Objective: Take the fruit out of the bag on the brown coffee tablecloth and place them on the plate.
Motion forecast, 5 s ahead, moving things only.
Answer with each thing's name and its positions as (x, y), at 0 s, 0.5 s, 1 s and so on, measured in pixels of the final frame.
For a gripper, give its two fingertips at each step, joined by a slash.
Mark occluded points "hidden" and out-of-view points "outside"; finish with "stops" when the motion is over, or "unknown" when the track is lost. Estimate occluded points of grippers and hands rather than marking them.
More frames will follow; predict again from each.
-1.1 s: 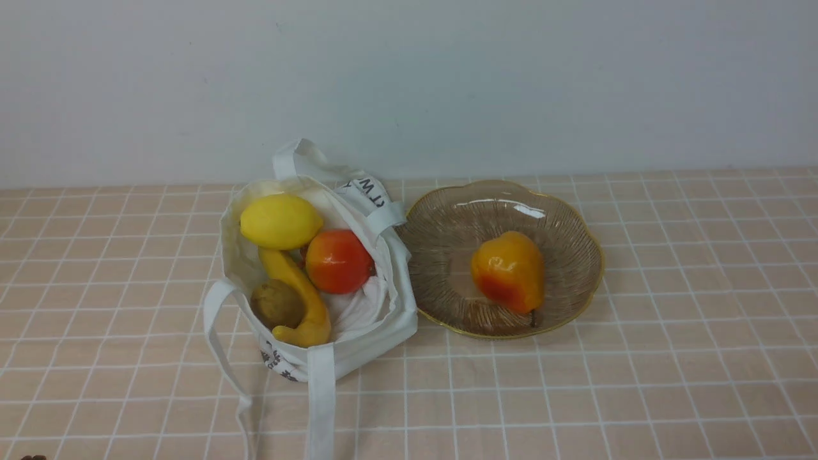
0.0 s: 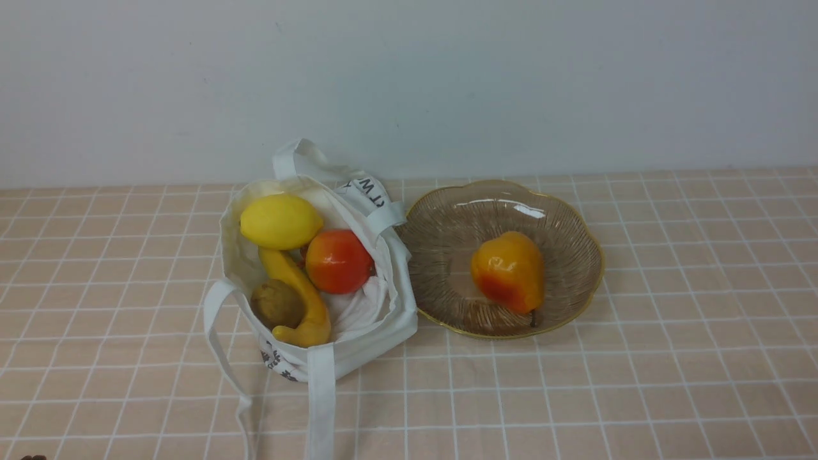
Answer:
brown kiwi: (276, 304) (276, 304) (276, 304) (276, 304) (276, 304) (276, 304) (276, 304) (275, 308) (267, 299) (315, 250) (443, 240)
robot's left gripper: outside outside outside outside (198, 372)/(198, 372) (283, 293)/(284, 293) (238, 282)/(270, 287) (248, 295)/(295, 301) (255, 310)/(296, 315) (254, 222)/(302, 221) (442, 248)/(484, 242)

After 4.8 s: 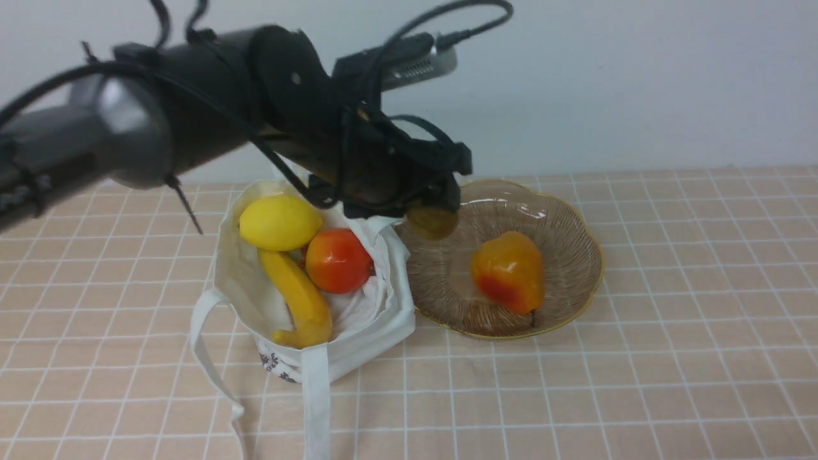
brown kiwi: (432, 216) (464, 287) (496, 304) (509, 310) stops
orange-red pear: (509, 272) (521, 270) (526, 268) stops
robot's left gripper: (413, 209)/(457, 202) (444, 273)/(493, 265) (444, 263)/(501, 258) (339, 142)/(339, 142) (220, 317)/(220, 317) (202, 420)/(202, 420) (124, 433)/(124, 433) (34, 458)/(34, 458) outside stops

